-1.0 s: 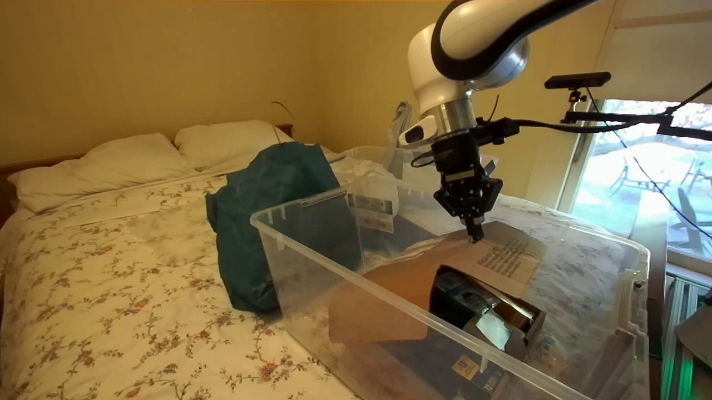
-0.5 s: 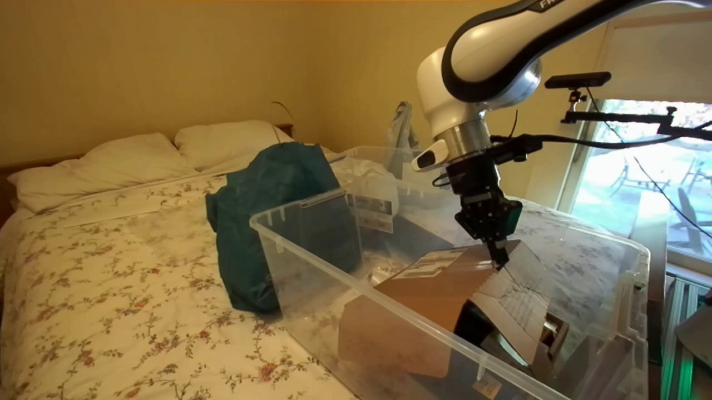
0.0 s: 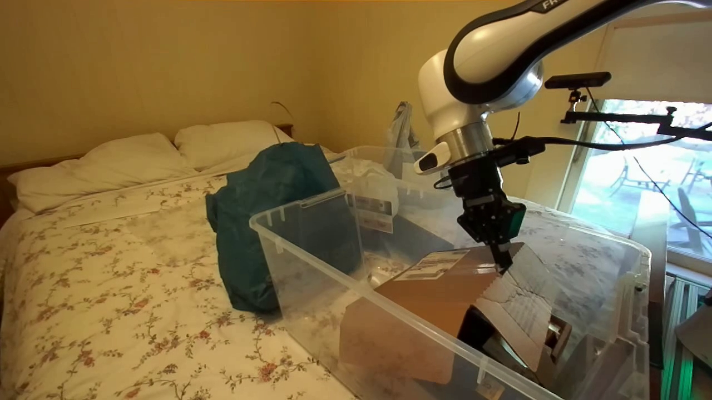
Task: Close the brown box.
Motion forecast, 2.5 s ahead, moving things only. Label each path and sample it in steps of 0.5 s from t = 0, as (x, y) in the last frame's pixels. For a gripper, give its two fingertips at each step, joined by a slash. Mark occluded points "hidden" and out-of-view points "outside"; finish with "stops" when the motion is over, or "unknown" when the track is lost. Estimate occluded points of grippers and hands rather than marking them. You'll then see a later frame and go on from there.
gripper: (505, 264)/(506, 264) (547, 307)/(548, 307) (546, 306)/(555, 307) (484, 290)/(521, 299) (451, 257)/(494, 275) (421, 207)/(445, 228)

